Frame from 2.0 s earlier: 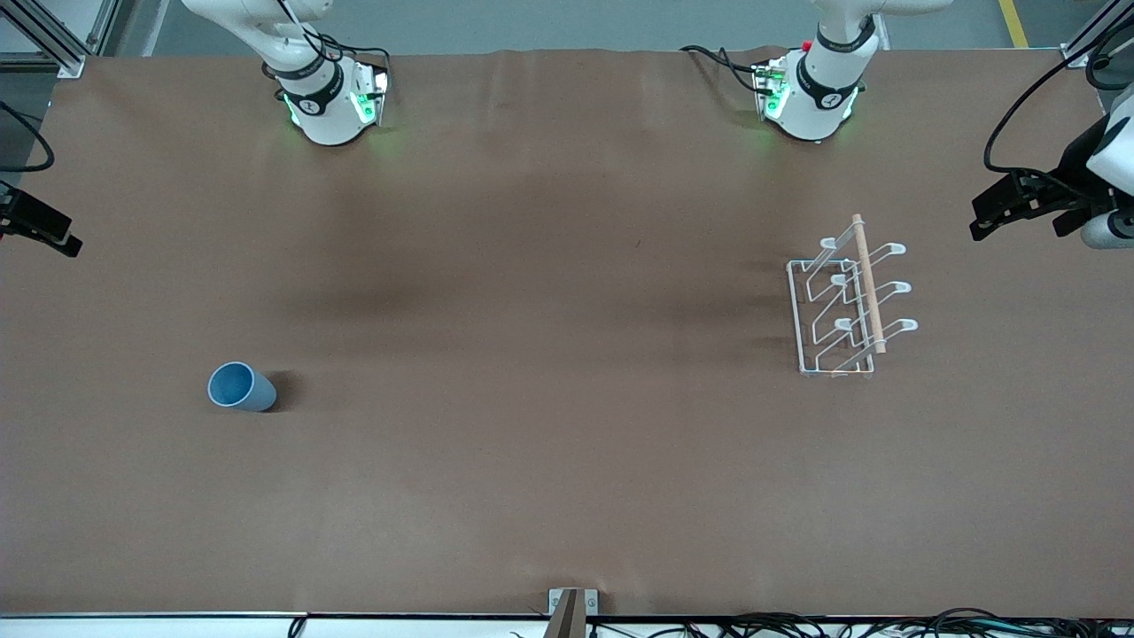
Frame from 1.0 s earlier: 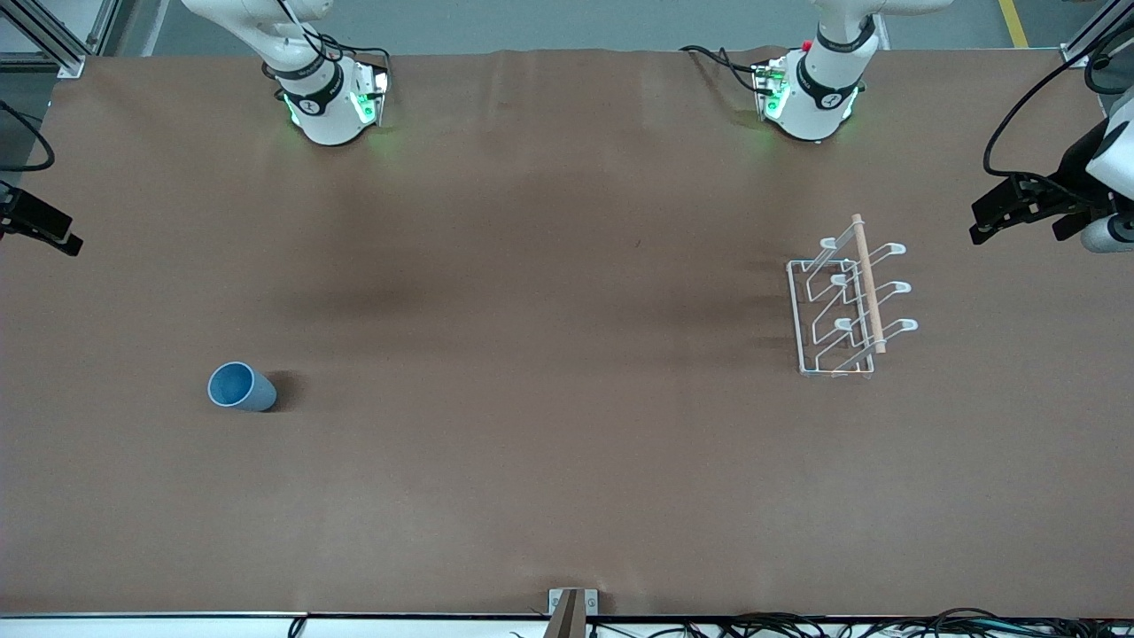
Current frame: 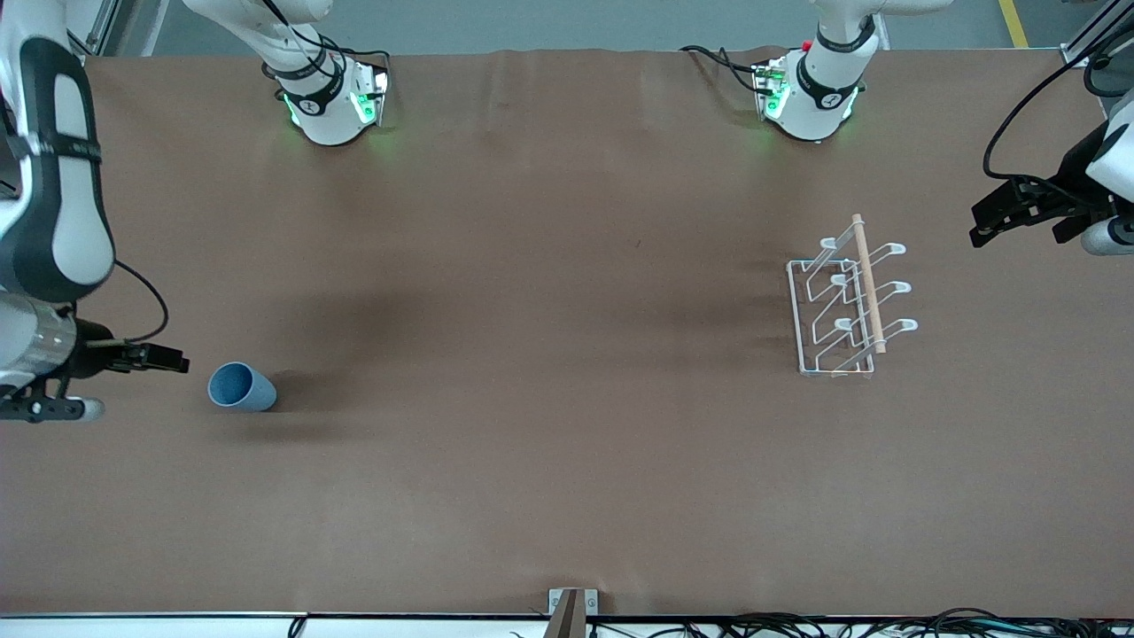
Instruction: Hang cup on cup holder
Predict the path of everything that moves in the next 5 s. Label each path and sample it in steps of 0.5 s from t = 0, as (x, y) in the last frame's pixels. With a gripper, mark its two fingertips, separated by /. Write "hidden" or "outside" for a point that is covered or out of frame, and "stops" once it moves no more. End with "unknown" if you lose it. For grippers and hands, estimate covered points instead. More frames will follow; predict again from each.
blue cup: (243, 388) (243, 388) (243, 388) (239, 393) (224, 389) (316, 330) (440, 278) (532, 234) (572, 215) (585, 209) (585, 211)
robot's left gripper: (977, 241)/(1054, 236) (976, 242)/(1053, 237) (975, 243)/(1051, 239) (973, 245)/(1049, 241) (971, 246)/(1047, 242) (970, 246)/(1046, 242) (941, 238)/(1019, 245) (807, 197)/(869, 237) (679, 195)/(722, 249) (600, 163)/(630, 221) (570, 183)/(597, 239)
robot's right gripper: (130, 367)/(183, 367) (178, 391)/(226, 388) (200, 392)/(233, 390) (216, 395)/(218, 395) (194, 395)/(197, 395) (279, 335)/(281, 334) (419, 283)/(420, 283) (525, 231)/(527, 231) (564, 216)/(565, 215) stops

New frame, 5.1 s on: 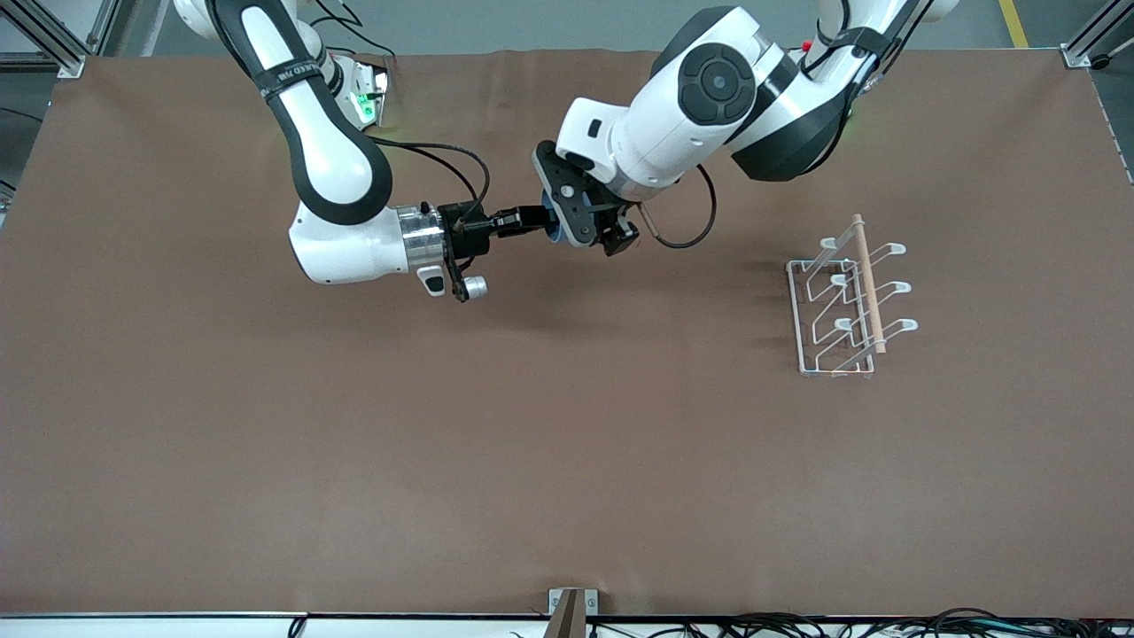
blue cup: (585, 211) (585, 214) (586, 216) (609, 218) (682, 218) (766, 225) (819, 248) (838, 276) (841, 298) (842, 316) (837, 324)
robot's left gripper: (565, 185)/(591, 240) (560, 195)/(582, 243) (559, 197)/(581, 243) (571, 201)/(592, 246) (665, 203)/(690, 247) (758, 208)/(775, 250) (828, 228)/(835, 272) (854, 263)/(856, 306) (873, 288)/(874, 330) (863, 299)/(865, 340) (860, 305)/(863, 345)
robot's right gripper: (571, 212)/(572, 212) (572, 216)/(573, 216) (569, 217)/(575, 214) (496, 257)/(517, 254) (309, 312)/(347, 308) (151, 327)/(207, 326) (73, 272)/(133, 281) outside/(62, 220) outside/(58, 235) outside/(61, 244) outside/(57, 244)

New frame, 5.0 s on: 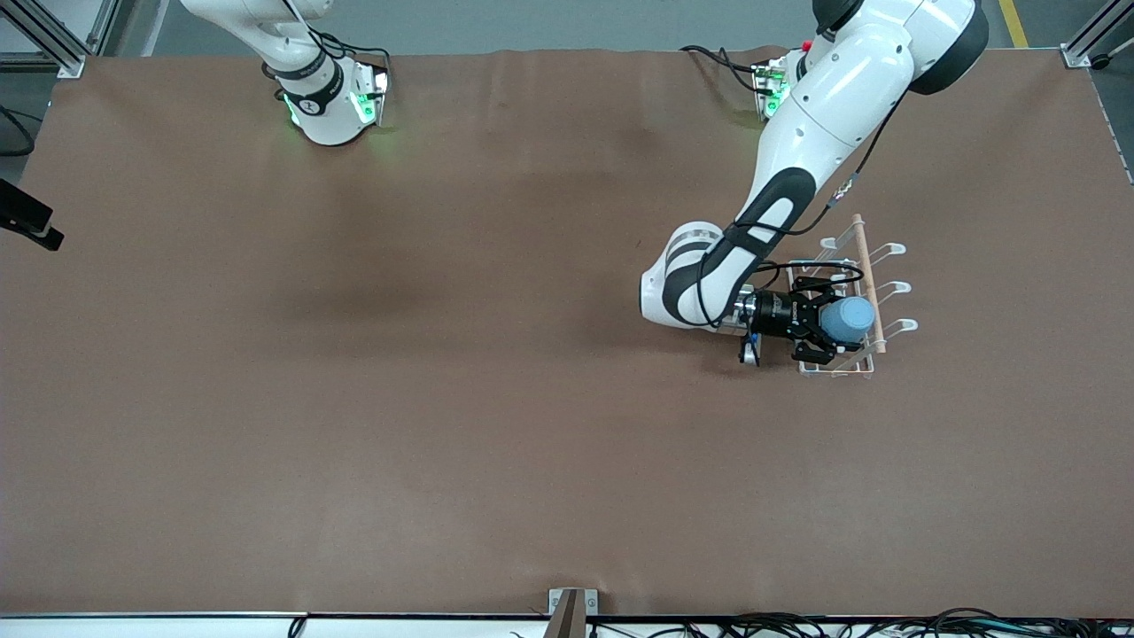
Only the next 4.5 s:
robot's left gripper: (860, 305)/(863, 345) (859, 300)/(864, 343) (865, 296)/(883, 340) (858, 294)/(910, 318) (862, 295)/(936, 294) (914, 247)/(991, 242) (949, 211)/(1031, 210) (958, 213)/(1039, 213) (957, 218)/(1036, 217) (959, 221)/(1035, 221)
robot's right gripper: outside/(57, 244) outside/(71, 239) outside/(74, 239) outside/(66, 247) outside/(66, 245) outside/(65, 243) (4, 229)/(78, 235) outside/(73, 234) stops

